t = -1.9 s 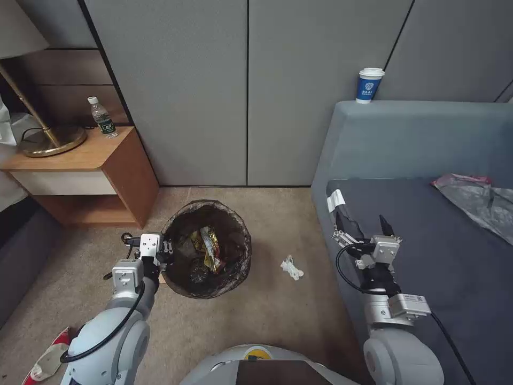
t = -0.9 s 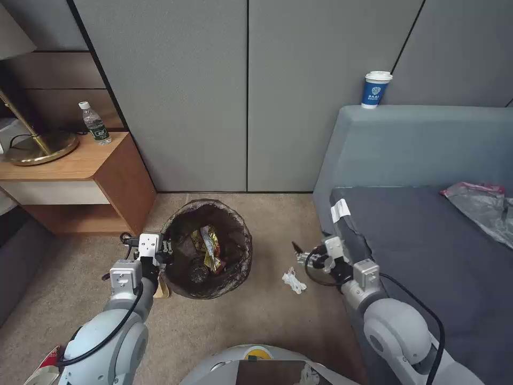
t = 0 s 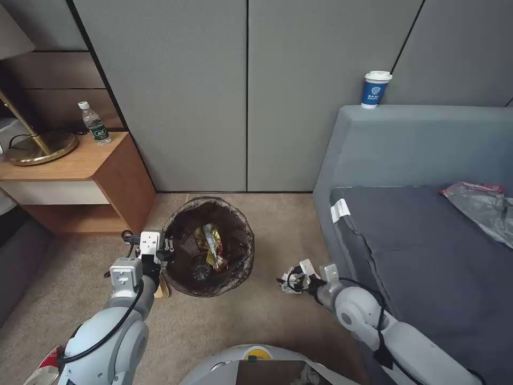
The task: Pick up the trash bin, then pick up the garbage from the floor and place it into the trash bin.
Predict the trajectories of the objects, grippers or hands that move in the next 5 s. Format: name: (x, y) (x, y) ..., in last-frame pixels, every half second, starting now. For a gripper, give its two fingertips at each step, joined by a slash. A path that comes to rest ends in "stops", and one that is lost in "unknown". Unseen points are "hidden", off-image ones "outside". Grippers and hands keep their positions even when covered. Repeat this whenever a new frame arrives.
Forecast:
crumpled white tissue: (294, 282) (294, 282) (294, 282) (294, 282) (294, 282) (293, 281) (292, 280) (291, 278) (294, 264) (297, 249) (281, 205)
robot's right gripper: (299, 273)/(277, 282) (306, 275)/(284, 281) (311, 276)/(289, 280) (312, 280)/(289, 284) (310, 284)/(287, 289) (305, 284)/(283, 289) (295, 286)/(282, 288) (291, 287)/(286, 287) (294, 287)/(294, 287) (296, 245)/(296, 245) (286, 199)/(286, 199)

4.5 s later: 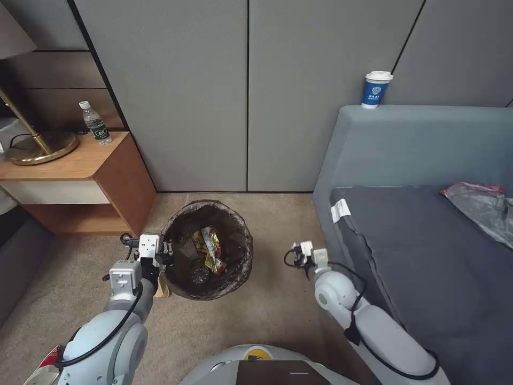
crumpled white tissue: (297, 249) (281, 205) (255, 184) (224, 208) (210, 235) (210, 258) (211, 282) stops
robot's right gripper: (296, 245)/(296, 245) (286, 199)/(286, 199) (250, 186)/(250, 186) (220, 220)/(220, 220) (211, 239)/(205, 245) (216, 235)/(194, 259) (222, 223)/(193, 252) (257, 161)/(225, 185) (323, 157)/(288, 169) (375, 205)/(333, 207) (382, 222)/(339, 220)

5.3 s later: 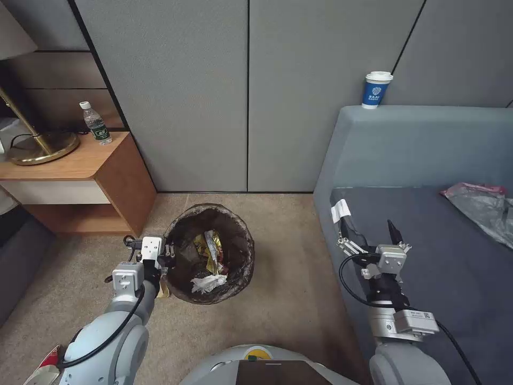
red candy wrapper: hidden hidden hidden hidden hidden (266, 252) (282, 255) (301, 260) (317, 266) (325, 269) (326, 272)

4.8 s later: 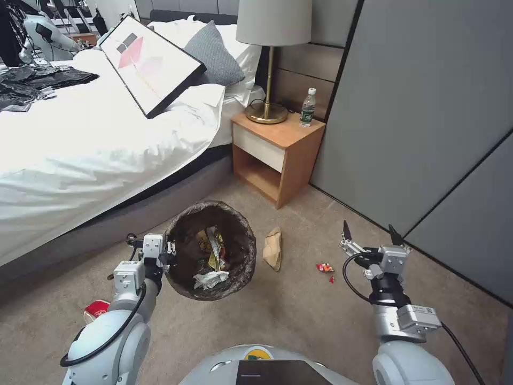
red candy wrapper: (325, 269) (327, 275) (329, 280) (330, 287) stops
robot's right gripper: (389, 228)/(346, 223) (389, 228)/(346, 223) (388, 228)/(346, 224) (387, 228)/(345, 224) (381, 237)/(343, 237) (361, 258)/(330, 261) (350, 274)/(323, 276) (348, 285)/(323, 284) (347, 292)/(323, 290) stops

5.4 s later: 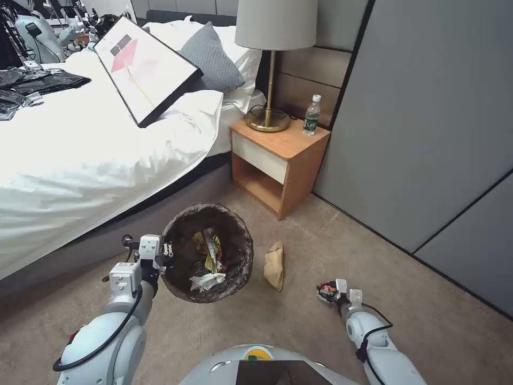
red candy wrapper: (332, 290) (332, 290) (332, 290) (330, 285) (330, 282) (337, 259) (331, 224) (295, 201) (252, 208) (223, 225) hidden
robot's right gripper: (343, 291)/(318, 288) (342, 292)/(319, 289) (336, 290)/(323, 289) (329, 290)/(328, 290) (330, 290)/(330, 290) (338, 269)/(338, 269) (332, 221)/(332, 221) (282, 200)/(282, 200) (243, 212)/(243, 212) (216, 229)/(216, 230) (213, 238)/(210, 243)

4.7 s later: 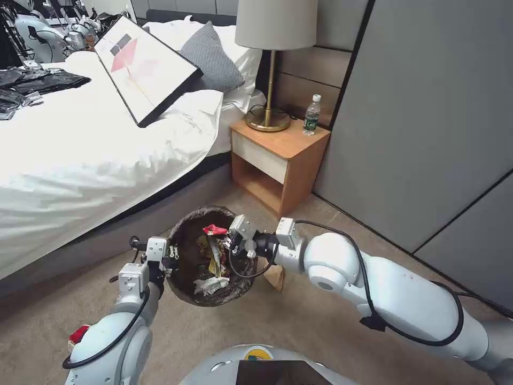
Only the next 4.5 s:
robot's right gripper: (212, 236)/(212, 236) (216, 235)/(207, 248) (222, 229)/(202, 258) (226, 209)/(202, 239) (266, 181)/(239, 201) (299, 190)/(271, 198) (316, 214)/(289, 216) (306, 236)/(282, 236) (299, 251)/(275, 249) (299, 258)/(277, 256)

